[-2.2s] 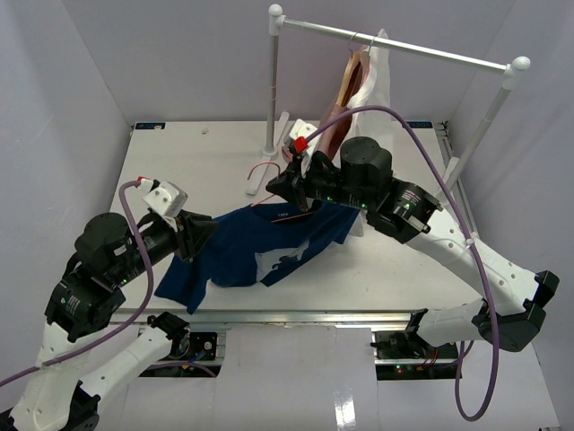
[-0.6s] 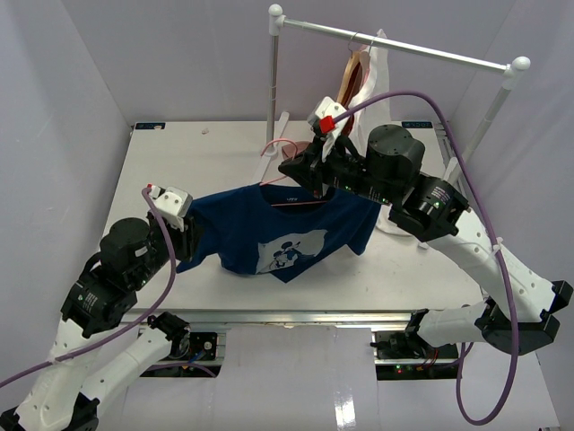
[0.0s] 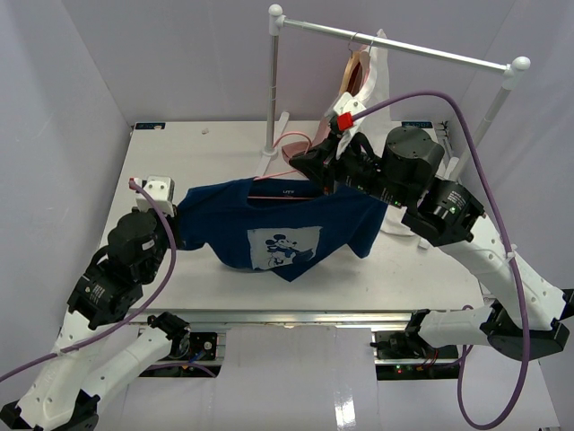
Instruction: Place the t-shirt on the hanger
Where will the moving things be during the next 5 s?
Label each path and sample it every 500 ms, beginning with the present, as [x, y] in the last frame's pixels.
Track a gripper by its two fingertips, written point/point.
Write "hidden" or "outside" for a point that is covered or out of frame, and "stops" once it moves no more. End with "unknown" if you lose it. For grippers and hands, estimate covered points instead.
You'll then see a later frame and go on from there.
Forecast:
blue printed t-shirt: [282, 225] [283, 235] [275, 250] [276, 256] [273, 268] [273, 270] [283, 275] [321, 279] [359, 272] [377, 262] [394, 254]
pink wire hanger: [307, 180] [300, 193] [291, 210] [287, 218] [277, 247] [279, 253] [296, 255] [340, 251] [386, 245] [410, 233] [432, 224]
white shirt with red print: [368, 144] [368, 144] [368, 144] [368, 144] [368, 144] [368, 144] [368, 144] [368, 144] [369, 143] [371, 138] [371, 131]
robot's left gripper: [176, 213]/[176, 213] [191, 202]/[211, 217] [242, 207]/[254, 226] [252, 238]/[252, 238] [244, 260]/[244, 260] [247, 263]/[247, 263] [251, 234]/[258, 266] [248, 210]/[264, 238] [260, 209]/[276, 230] [260, 206]/[277, 226] [303, 172]/[316, 193]
robot's right gripper: [291, 157]/[292, 157] [283, 171]/[283, 171] [271, 191]/[271, 190] [268, 203]/[269, 201] [299, 254]/[298, 214] [297, 251]/[296, 238] [318, 256]/[318, 256] [370, 265]/[370, 265] [402, 261]/[402, 261] [427, 245]/[427, 245] [447, 243]/[447, 243]

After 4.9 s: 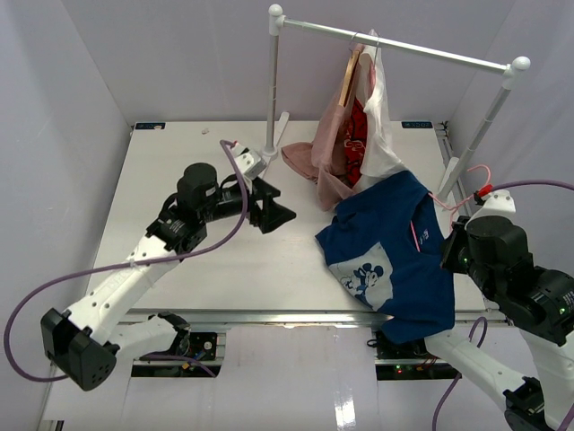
blue printed t-shirt: [394, 255] [396, 252] [393, 251] [394, 251] [397, 246] [397, 215] [394, 198] [394, 188] [397, 182] [400, 176] [405, 164]
pink wire hanger: [431, 225] [434, 222] [425, 218] [426, 219] [435, 206] [429, 153] [433, 124] [439, 109] [448, 101] [449, 90] [448, 83]
white shirt with red print: [371, 131] [371, 130] [372, 128] [373, 127] [367, 119] [361, 120] [361, 123] [361, 124] [361, 124] [362, 126] [366, 127]
robot's left gripper: [282, 193]/[296, 213] [352, 157]/[365, 180] [367, 149]/[389, 168] [364, 140]/[367, 142] [328, 123]/[329, 124] [317, 133]/[332, 140] [279, 152]/[303, 165] [296, 209]/[314, 222] [289, 232]/[306, 246] stops
robot's right gripper: [442, 243]/[442, 243] [444, 240]/[444, 240] [432, 236]/[432, 236] [433, 237]/[434, 237] [446, 227]/[446, 227] [444, 180]/[444, 180] [429, 133]/[429, 133] [446, 123]/[446, 123] [447, 118]/[447, 118] [448, 107]/[448, 107] [444, 96]/[444, 97]

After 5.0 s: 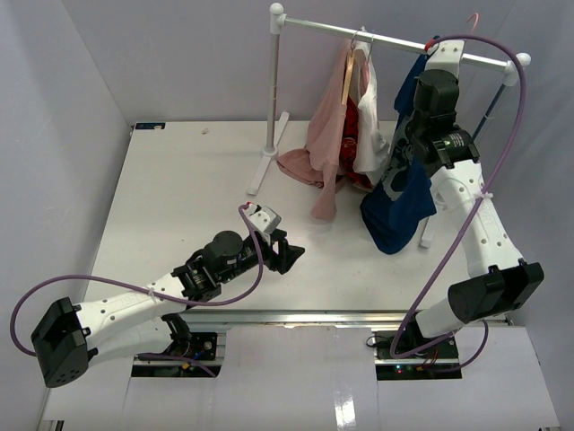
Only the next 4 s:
pink wire hanger: [448, 83] [446, 85] [427, 85] [422, 97] [427, 109] stops
robot's right gripper: [443, 96]/[443, 96] [439, 99]/[439, 99] [427, 98]/[427, 98] [421, 108]/[421, 108] [422, 124]/[433, 125] [417, 130]/[454, 135] [390, 167]/[425, 168] [344, 220]/[372, 211] [343, 230]/[368, 216]

